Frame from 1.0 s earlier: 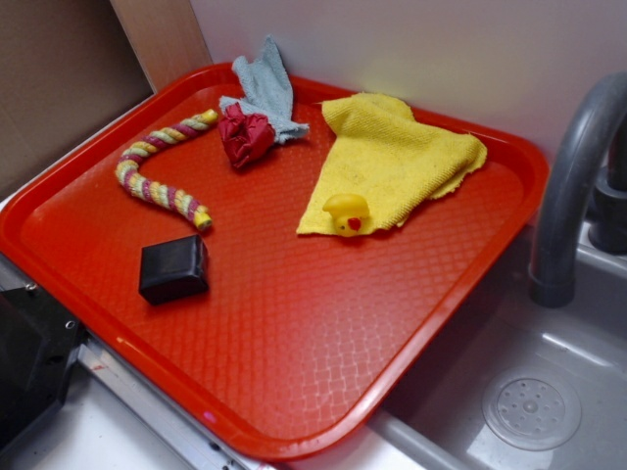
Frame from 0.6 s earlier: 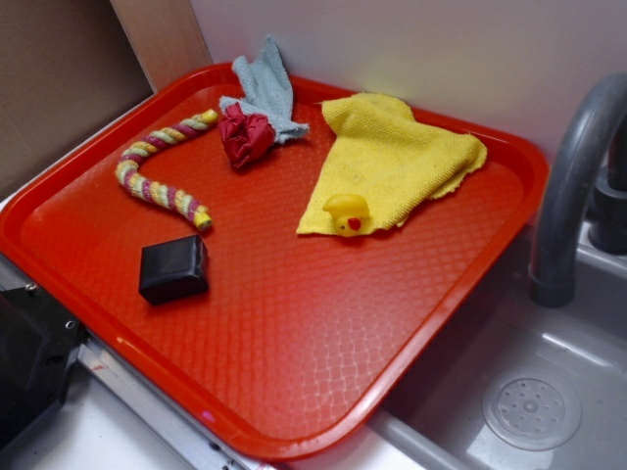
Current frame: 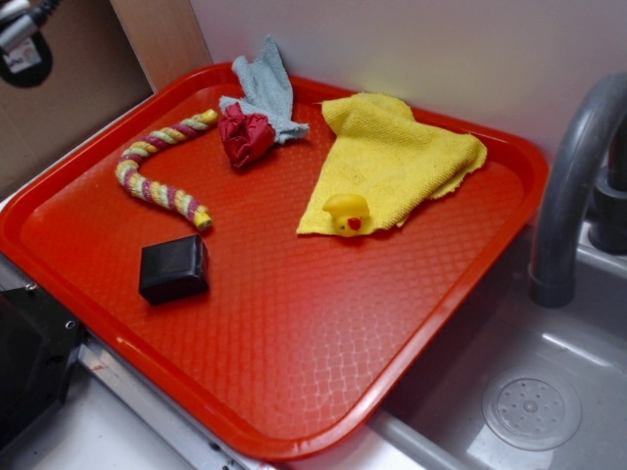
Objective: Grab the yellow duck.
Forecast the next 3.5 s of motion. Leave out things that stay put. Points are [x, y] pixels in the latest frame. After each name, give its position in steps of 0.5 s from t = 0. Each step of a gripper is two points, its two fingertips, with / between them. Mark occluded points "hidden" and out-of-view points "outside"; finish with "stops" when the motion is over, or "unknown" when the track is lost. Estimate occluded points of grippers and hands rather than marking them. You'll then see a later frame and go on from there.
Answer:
robot's right gripper: [11, 26]/[44, 53] [117, 57]/[132, 97] [229, 110]/[242, 154] [314, 166]/[324, 217] [346, 200]/[355, 252] [353, 219]/[361, 254] [323, 196]/[334, 224] [179, 76]/[207, 94]

